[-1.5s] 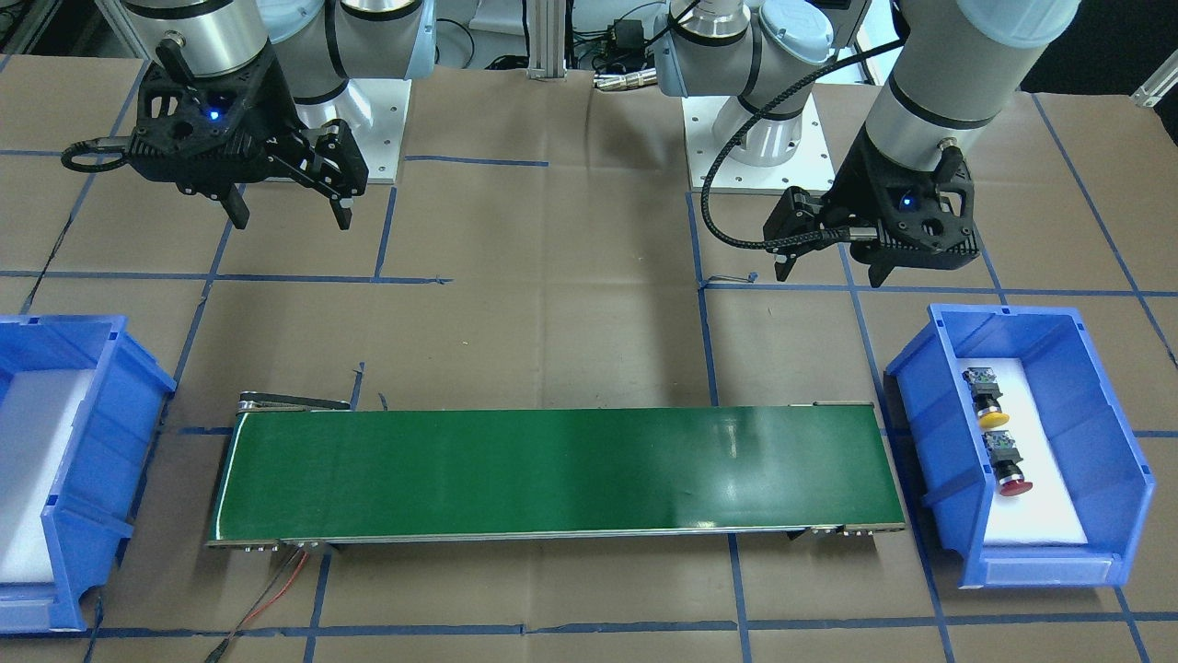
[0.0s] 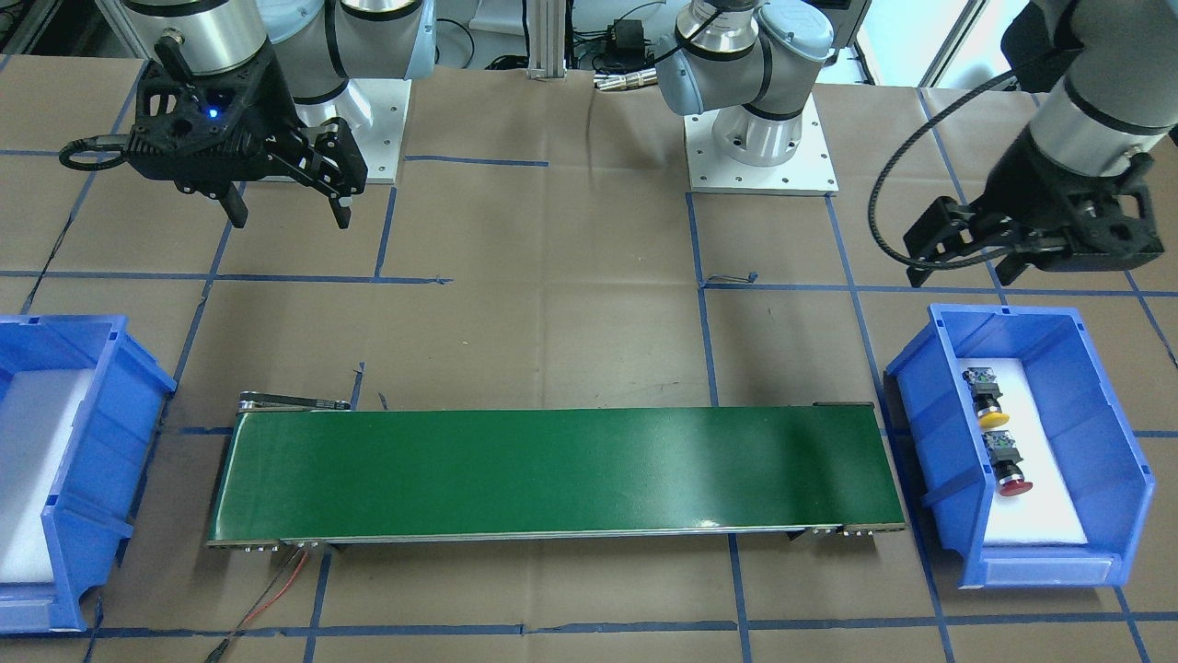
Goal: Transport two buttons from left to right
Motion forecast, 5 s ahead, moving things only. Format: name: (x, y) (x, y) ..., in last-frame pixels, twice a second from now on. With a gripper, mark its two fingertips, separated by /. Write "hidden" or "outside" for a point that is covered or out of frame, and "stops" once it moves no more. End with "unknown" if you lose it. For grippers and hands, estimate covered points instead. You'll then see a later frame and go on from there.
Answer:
yellow push button: (987, 396) (987, 396) (987, 396) (987, 396) (987, 396) (987, 396) (987, 396) (987, 396) (1014, 388) (1003, 388) (986, 390)
robot's left gripper: (994, 280)/(913, 282) (1099, 270)/(1029, 274) (1094, 307)/(1029, 307) (1066, 353)/(1004, 355) (1047, 386)/(985, 386) (1030, 403)/(968, 402) (1009, 403)/(951, 403) (999, 405)/(960, 405) (1019, 400)/(992, 401) (1083, 368)/(1053, 369) (1098, 375)/(1065, 374)

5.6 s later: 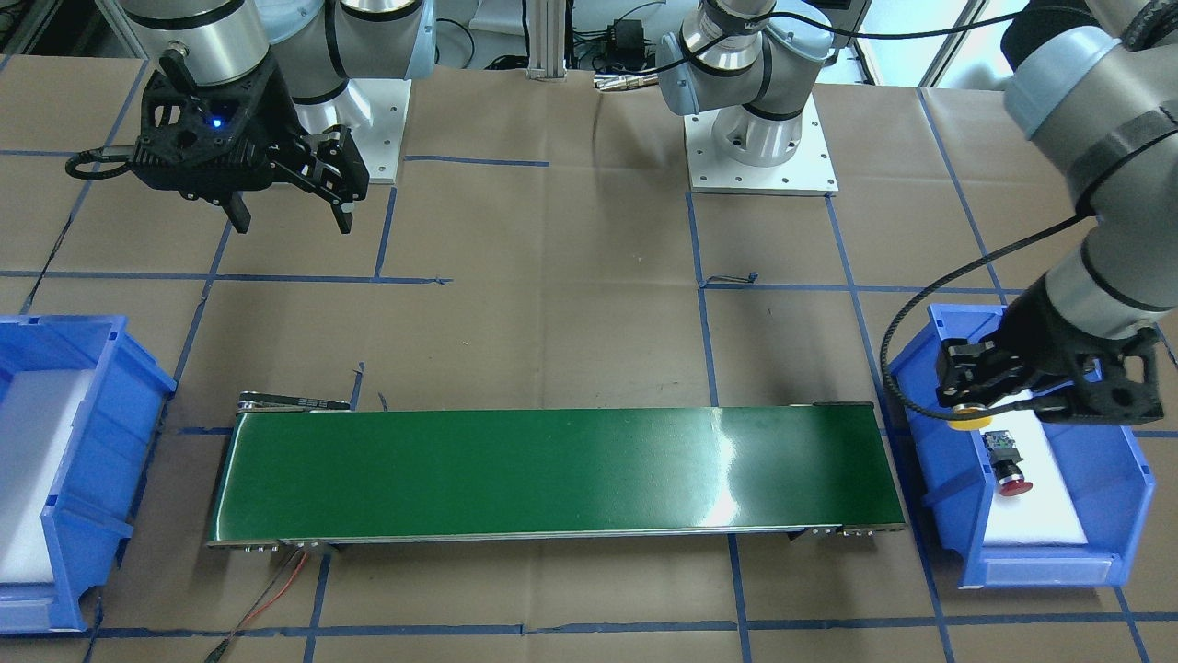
yellow push button: (964, 392) (901, 419) (838, 446) (785, 468) (768, 468) (752, 468) (735, 468) (719, 468) (702, 469) (685, 469) (670, 470)
robot's left gripper: (955, 404)/(921, 403) (857, 450)/(826, 450) (820, 473)/(788, 472) (836, 460)/(773, 465) (876, 446)/(803, 454) (953, 408)/(872, 414) (1029, 407)/(947, 409) (1118, 422)/(1039, 418) (1151, 452)/(1074, 446) (1113, 465)/(1041, 460) (1072, 478)/(1004, 474)

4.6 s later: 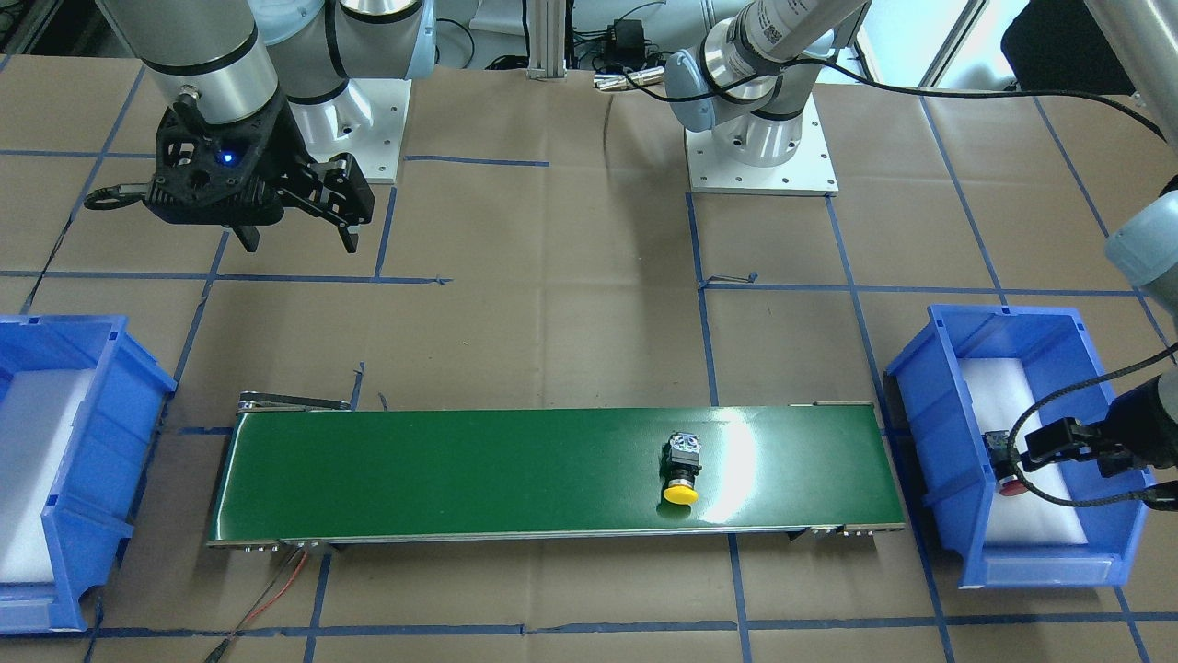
yellow push button: (681, 470) (666, 470) (651, 470) (641, 470) (626, 470) (604, 471) (588, 471) (572, 471) (555, 471) (539, 471) (519, 471)
red push button: (1007, 462) (1007, 462) (1007, 462) (1007, 462) (1029, 457) (1074, 441) (1064, 421) (1035, 409) (955, 417) (877, 426) (848, 449)
robot's left gripper: (1103, 469)/(1031, 464) (1063, 482)/(996, 478) (1040, 476)/(977, 473) (1031, 474)/(985, 473) (1035, 476)/(1012, 476) (1104, 449)/(1078, 449) (1129, 409)/(1101, 409) (1048, 423)/(1018, 420) (927, 427)/(898, 424) (882, 443)/(855, 443) (858, 460)/(833, 460)
robot's right gripper: (350, 248)/(260, 247) (351, 248)/(260, 248) (350, 248)/(259, 248) (350, 248)/(259, 248) (350, 248)/(259, 248) (350, 248)/(258, 248) (351, 249)/(260, 249) (353, 250)/(263, 250) (355, 275)/(266, 274) (358, 332)/(269, 332) (363, 368)/(275, 370)

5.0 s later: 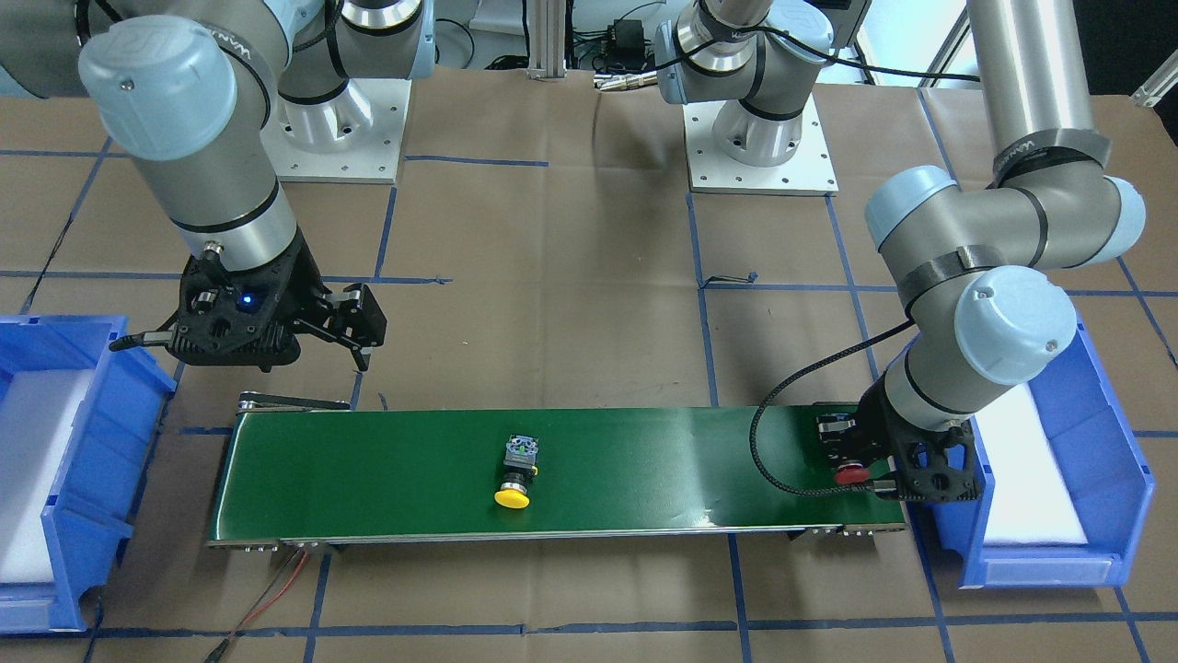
yellow push button: (517, 471) (499, 471) (483, 472) (457, 473) (439, 473) (422, 473) (401, 475) (378, 477) (306, 469) (235, 462) (163, 454)
red push button: (845, 451) (826, 451) (812, 451) (790, 451) (772, 452) (755, 453) (736, 454) (716, 455) (697, 455) (678, 455) (659, 455)
robot's left gripper: (856, 461)/(831, 460) (861, 458)/(813, 458) (887, 443)/(813, 444) (892, 392)/(813, 392) (882, 336)/(798, 334) (880, 305)/(796, 303) (877, 288)/(793, 286) stops
robot's right gripper: (364, 375)/(276, 376) (360, 431)/(272, 432) (349, 469)/(261, 469) (329, 472)/(242, 469) (329, 470)/(242, 467) (335, 467)/(250, 462) (370, 465)/(289, 456) (399, 472)/(323, 462) (398, 479)/(334, 470) (359, 479)/(323, 475) (228, 456)/(187, 453)

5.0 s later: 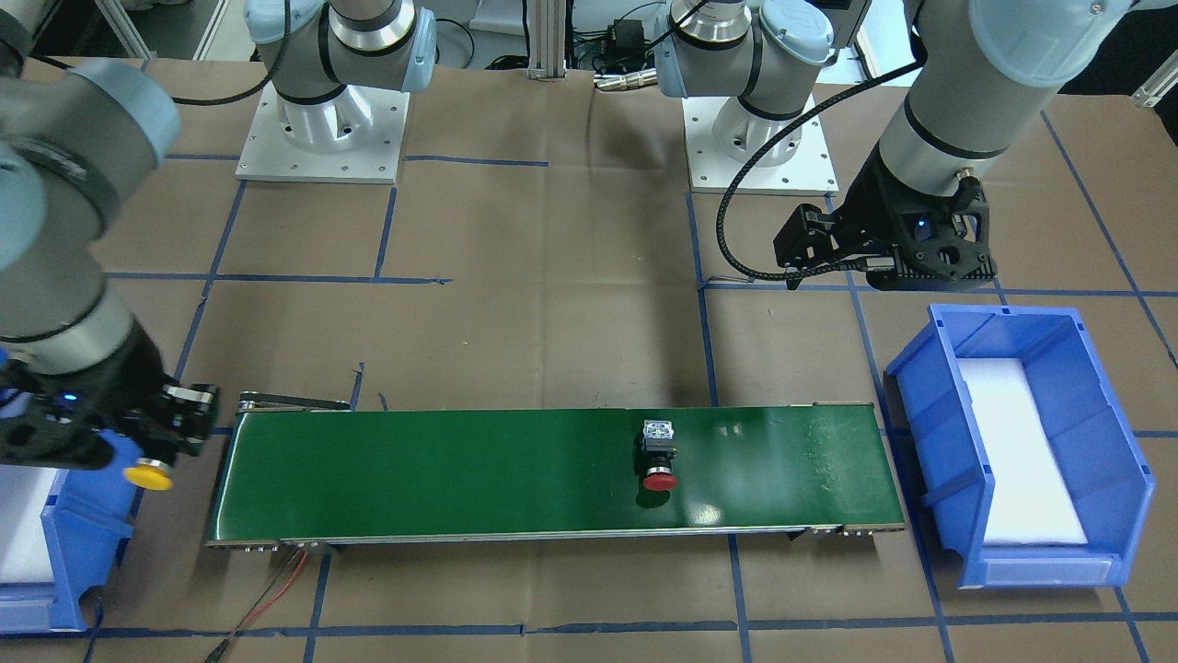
yellow push button: (156, 453) hidden hidden (28, 405) (36, 407) (58, 412) stops
red push button: (657, 455) (642, 455) (622, 456) (600, 456) (585, 457) (563, 457) (543, 457) (526, 457) (513, 457) (484, 459) (465, 459)
robot's right gripper: (202, 451)/(160, 449) outside outside (45, 407)/(7, 412) (76, 406)/(41, 412) (91, 410)/(40, 419) (67, 409)/outside outside (86, 333)/outside (199, 314)/(112, 302) (246, 313)/(161, 300)

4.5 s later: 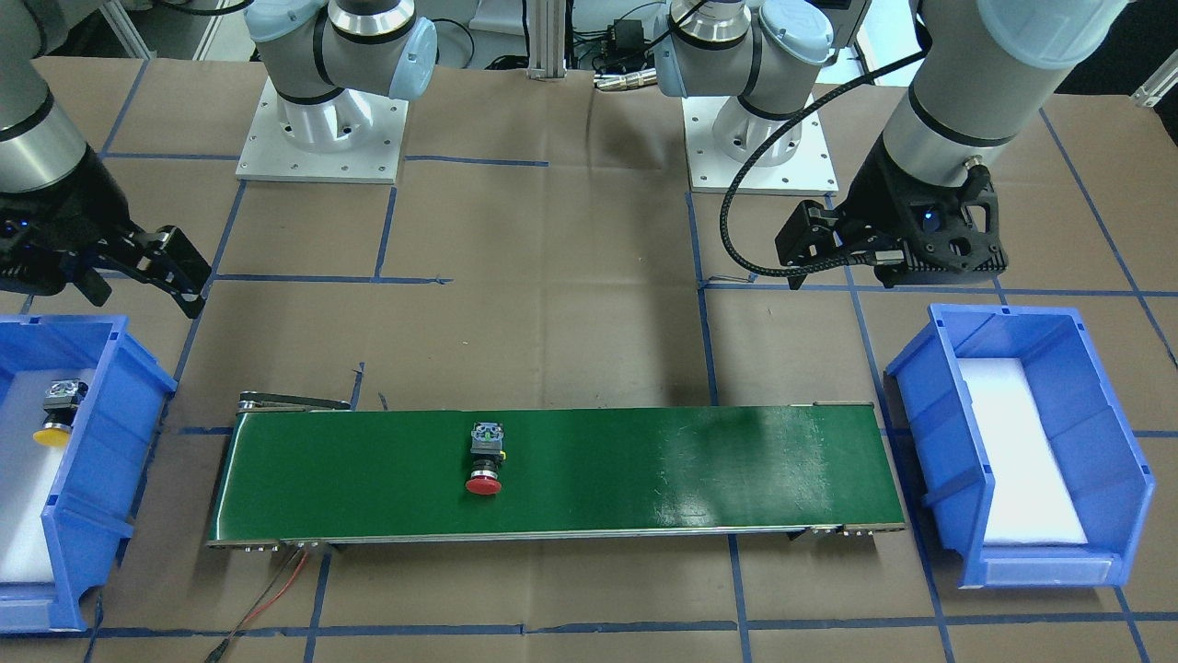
red push button: (484, 459) (466, 459) (447, 459) (429, 459) (409, 460) (389, 460) (370, 461) (352, 462) (324, 462) (288, 457) (265, 453)
robot's right gripper: (197, 314)/(110, 303) (245, 313)/(160, 300) (252, 316)/(169, 304) (265, 321)/(184, 309) (289, 354)/(207, 347) (358, 406)/(275, 406) (391, 441)/(311, 442) (395, 452)/(320, 452) (358, 458)/(303, 456) (299, 447)/(263, 447) (131, 447)/(88, 448)

